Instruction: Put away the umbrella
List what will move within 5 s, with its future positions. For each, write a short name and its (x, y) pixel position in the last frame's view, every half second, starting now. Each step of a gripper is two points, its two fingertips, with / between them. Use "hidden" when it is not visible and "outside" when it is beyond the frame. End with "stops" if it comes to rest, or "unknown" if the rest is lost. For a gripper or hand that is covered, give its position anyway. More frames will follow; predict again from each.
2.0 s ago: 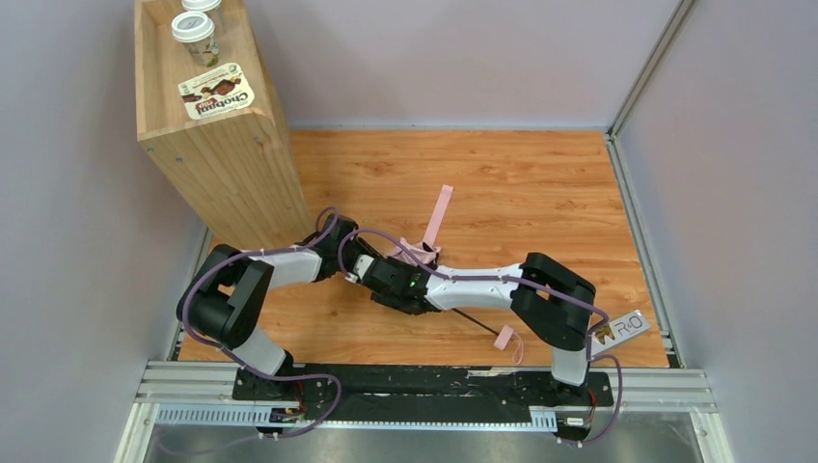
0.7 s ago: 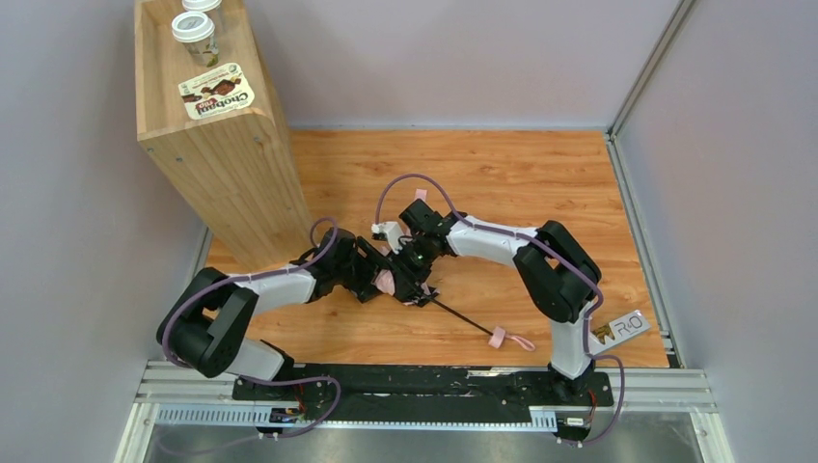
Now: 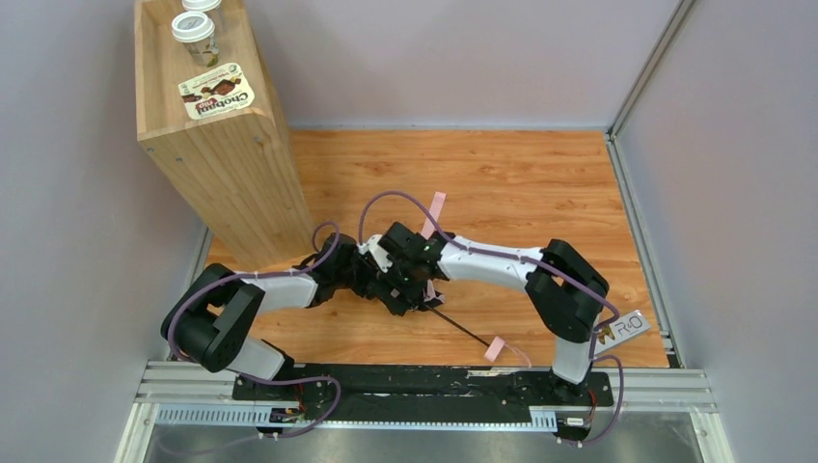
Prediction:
robot's left gripper: (391, 286)/(396, 277) (387, 282)/(392, 272) (374, 287)/(388, 267) (363, 293)/(376, 273) (374, 291)/(387, 269) (389, 281)/(393, 274) (390, 283)/(396, 273) (390, 286)/(397, 276) (388, 284)/(396, 272) (362, 288)/(377, 268) (361, 292)/(369, 270)
robot's right gripper: (393, 311)/(410, 285) (398, 291)/(405, 283) (389, 296)/(393, 291) (388, 294)/(392, 290) (388, 294)/(392, 290) (397, 290)/(400, 286) (394, 296)/(416, 277) (394, 301)/(411, 268) (398, 287)/(403, 277) (390, 292)/(396, 282) (390, 294)/(395, 286)

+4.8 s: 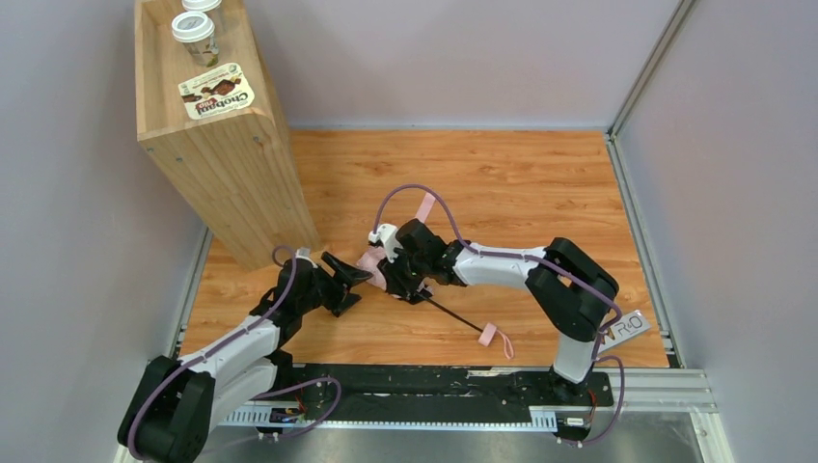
robot's left gripper: (360, 294)/(370, 273) (372, 289)/(378, 264) (370, 292)/(382, 267) (378, 285)/(382, 275) (373, 288)/(379, 275) (371, 287)/(375, 275) (369, 287)/(373, 274) (367, 292)/(371, 279) (367, 292)/(371, 279) (364, 289)/(369, 277) (371, 295)/(375, 282)
robot's right gripper: (389, 291)/(396, 283) (389, 296)/(394, 289) (390, 296)/(395, 289) (391, 298)/(397, 291) (415, 275)/(450, 267) (522, 329)/(522, 329) (492, 339)/(492, 339) (438, 288)/(438, 288) (451, 321)/(451, 321) (438, 304)/(439, 304) (385, 307)/(401, 271)

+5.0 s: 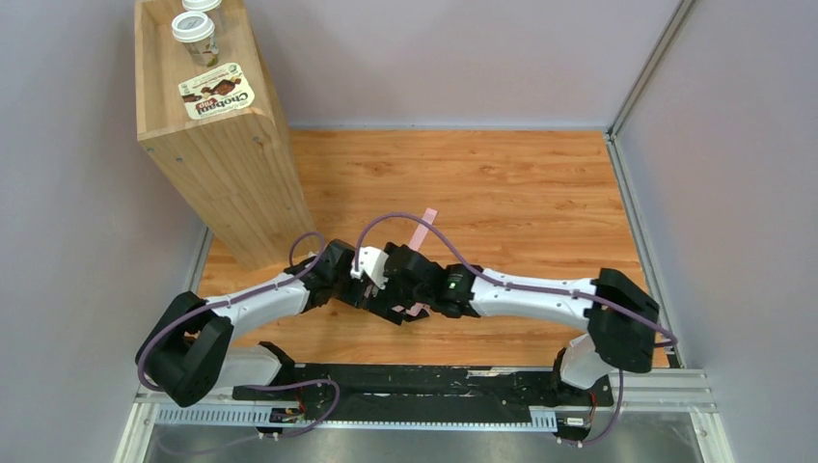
pink and black folding umbrella: (390, 284) (390, 285) (391, 284) (392, 284) (395, 284) (399, 284) (403, 285) stops
robot's left gripper: (371, 295)/(376, 282) (373, 302)/(378, 289) (373, 300)/(377, 287) (367, 295)/(374, 280) (367, 292)/(378, 270) (381, 278)/(384, 272) (385, 285)/(390, 276) (385, 286)/(390, 276) (379, 288)/(389, 274) (366, 288)/(382, 269) (380, 278)/(392, 264)
robot's right gripper: (382, 307)/(396, 270) (381, 311)/(389, 279) (381, 302)/(388, 287) (376, 301)/(383, 289) (378, 294)/(384, 288) (381, 289)/(388, 286) (386, 307)/(407, 284) (389, 293)/(402, 275) (388, 291)/(397, 281) stops

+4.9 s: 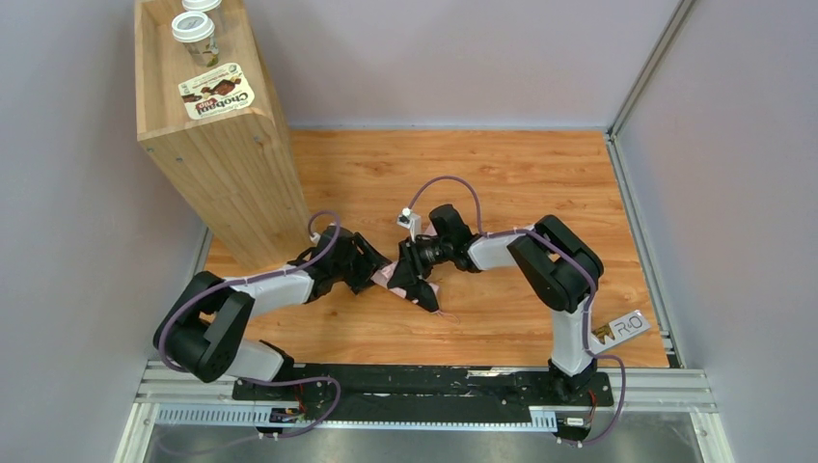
pink and black folding umbrella: (408, 284) (408, 295) (409, 304) (407, 301) (406, 295) (406, 290) (411, 288) (413, 295) stops
robot's left gripper: (378, 280)/(391, 264) (391, 268)/(392, 266) (388, 288)/(392, 283) (386, 290)/(391, 284) (377, 291)/(391, 275) (369, 285)/(386, 268) (390, 286)/(403, 268) (392, 286)/(399, 277) (388, 296)/(396, 286) (378, 295)/(391, 280) (375, 293)/(390, 274)
robot's right gripper: (389, 285)/(393, 281) (392, 286)/(400, 283) (394, 294)/(417, 275) (390, 306)/(408, 286) (390, 296)/(398, 287) (390, 291)/(395, 286) (396, 290)/(400, 287) (390, 297)/(403, 291) (395, 311)/(411, 294) (391, 304)/(400, 295) (390, 299)/(397, 294)

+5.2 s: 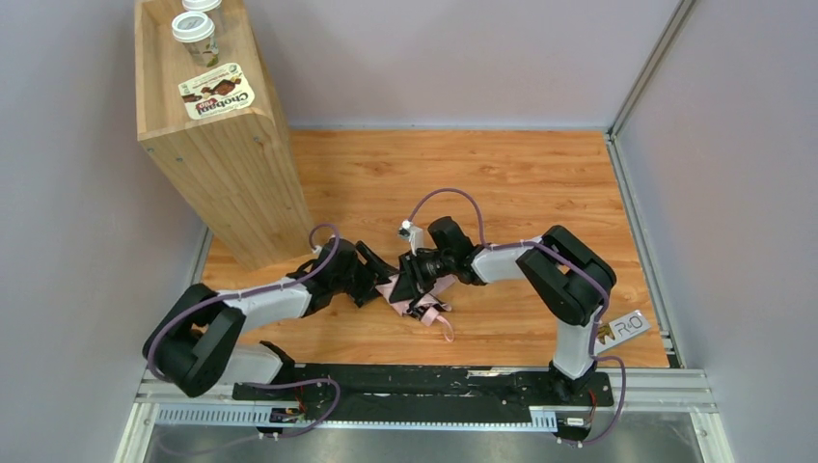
pink and black folding umbrella: (413, 295) (417, 297) (410, 303) (408, 302) (411, 302) (412, 300) (410, 280) (413, 209) (418, 174) (420, 170) (426, 175)
robot's left gripper: (382, 292)/(397, 272) (396, 285)/(402, 276) (392, 296)/(400, 285) (391, 296)/(398, 286) (385, 299)/(399, 279) (395, 290)/(401, 282) (393, 273)/(398, 265) (402, 185)/(404, 182) (407, 147)/(405, 148) (411, 144)/(410, 145) (418, 147)/(417, 148)
robot's right gripper: (391, 299)/(397, 295) (391, 299)/(398, 296) (391, 316)/(413, 294) (397, 307)/(406, 297) (392, 306)/(399, 299) (393, 306)/(400, 301) (403, 282)/(430, 271) (490, 206)/(511, 228) (458, 202)/(455, 238) (432, 219)/(428, 256) (427, 224)/(423, 254)

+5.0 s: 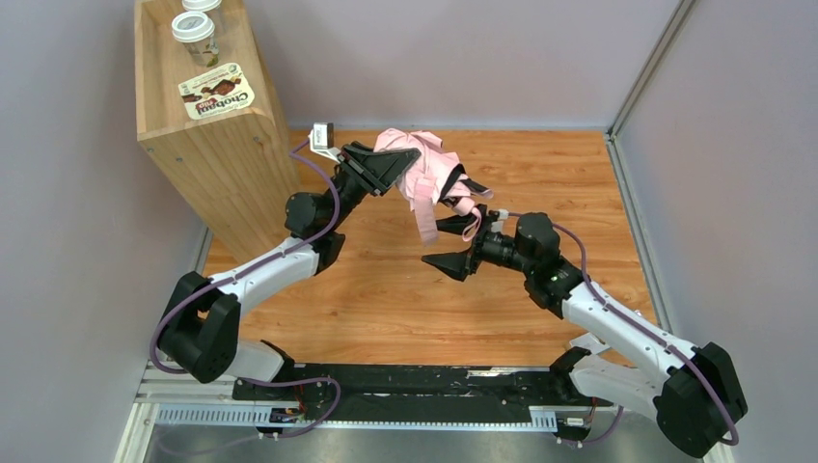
pink and black folding umbrella: (427, 175) (437, 182) (440, 213) (439, 241) (433, 262) (429, 285) (423, 308) (422, 318) (425, 317) (421, 314) (419, 313)
robot's left gripper: (418, 146)/(417, 148) (430, 154)/(428, 155) (438, 203)/(434, 198) (431, 226)/(432, 217) (420, 254)/(425, 244) (414, 275)/(420, 264) (402, 308)/(410, 298) (409, 308)/(416, 298) (410, 307)/(416, 296) (407, 307)/(414, 296) (403, 304)/(410, 293)
robot's right gripper: (426, 224)/(422, 254) (415, 227)/(415, 227) (435, 178)/(435, 178) (432, 188)/(432, 188) (418, 237)/(418, 237) (415, 263)/(415, 263) (402, 298)/(402, 298) (390, 308)/(390, 308) (394, 309)/(394, 309) (389, 308)/(390, 307) (405, 331)/(411, 325)

